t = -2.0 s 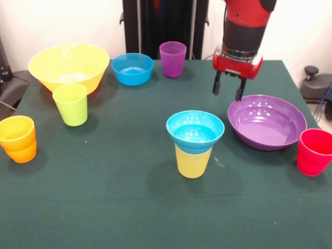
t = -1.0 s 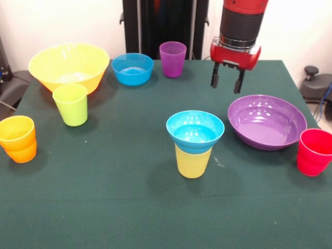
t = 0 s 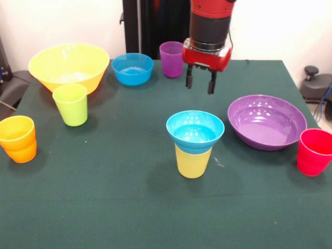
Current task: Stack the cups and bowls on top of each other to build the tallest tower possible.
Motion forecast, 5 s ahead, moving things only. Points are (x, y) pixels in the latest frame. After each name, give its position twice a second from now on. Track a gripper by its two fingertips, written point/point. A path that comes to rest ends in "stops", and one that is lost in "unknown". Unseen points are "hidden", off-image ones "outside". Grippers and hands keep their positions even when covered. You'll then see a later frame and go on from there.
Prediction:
gripper: (208, 94)/(192, 89) (192, 94)/(176, 89) (177, 92)/(162, 88) (169, 90)/(155, 86) (169, 90)/(154, 86) (170, 90)/(155, 86) (171, 88)/(156, 84) (173, 87)/(159, 83) (185, 87)/(170, 84) (188, 90)/(174, 87) (198, 94)/(183, 91)

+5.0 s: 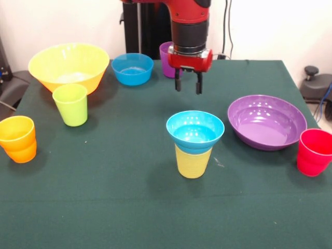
gripper: (198, 94)/(183, 91) (205, 95)/(190, 94) (213, 101)/(198, 100) (225, 105)/(210, 103) (230, 105)/(215, 104) (229, 104)/(214, 102) (230, 102)/(215, 101) (229, 98)/(214, 97) (230, 96)/(216, 95) (233, 96)/(218, 95) (237, 98)/(222, 96)

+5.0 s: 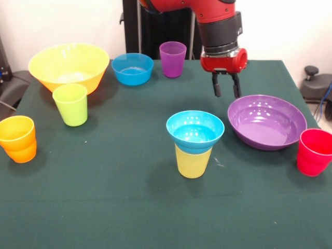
purple bowl: (267, 122) (267, 122) (267, 122) (267, 120) (266, 113) (267, 108) (268, 107) (272, 112) (268, 109) (261, 109) (258, 109)
gripper: (237, 98)/(222, 96) (244, 98)/(229, 97) (252, 101)/(238, 100) (255, 104)/(240, 102) (251, 106)/(237, 103) (239, 106)/(233, 105) (237, 105)/(235, 105) (237, 104)/(237, 104) (237, 92)/(237, 92) (233, 86)/(233, 86) (231, 87)/(231, 87)

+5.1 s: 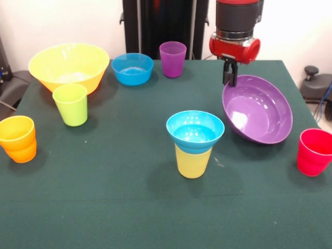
purple bowl: (257, 109) (259, 98) (258, 91) (242, 85) (225, 83) (230, 83) (234, 84) (227, 87) (225, 86) (226, 86) (229, 90)
gripper: (230, 84)/(230, 84) (232, 71)/(232, 71) (226, 65)/(226, 65) (202, 56)/(202, 56) (191, 55)/(191, 55) (200, 57)/(200, 57) (196, 60)/(196, 60) (187, 62)/(187, 62) (187, 61)/(187, 61) (189, 63)/(189, 63) (193, 67)/(193, 67)

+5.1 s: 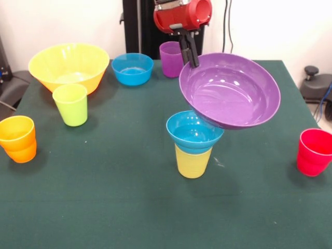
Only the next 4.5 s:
purple bowl: (230, 91) (231, 96) (217, 105) (207, 112) (204, 111) (204, 111) (204, 111) (205, 111) (209, 118) (239, 190)
light blue bowl: (195, 131) (195, 131) (195, 131) (195, 131) (195, 131) (195, 131) (195, 131) (195, 131) (197, 133) (215, 153)
yellow cup: (193, 158) (193, 158) (193, 158) (193, 158) (193, 158) (193, 158) (193, 158) (193, 158) (194, 158) (199, 162)
gripper: (193, 67)/(193, 67) (193, 73)/(193, 73) (179, 80)/(179, 80) (170, 86)/(170, 86) (168, 85)/(168, 85) (168, 85)/(168, 85) (168, 85)/(168, 85) (170, 85)/(170, 85) (170, 85)/(170, 85) (181, 83)/(166, 82)

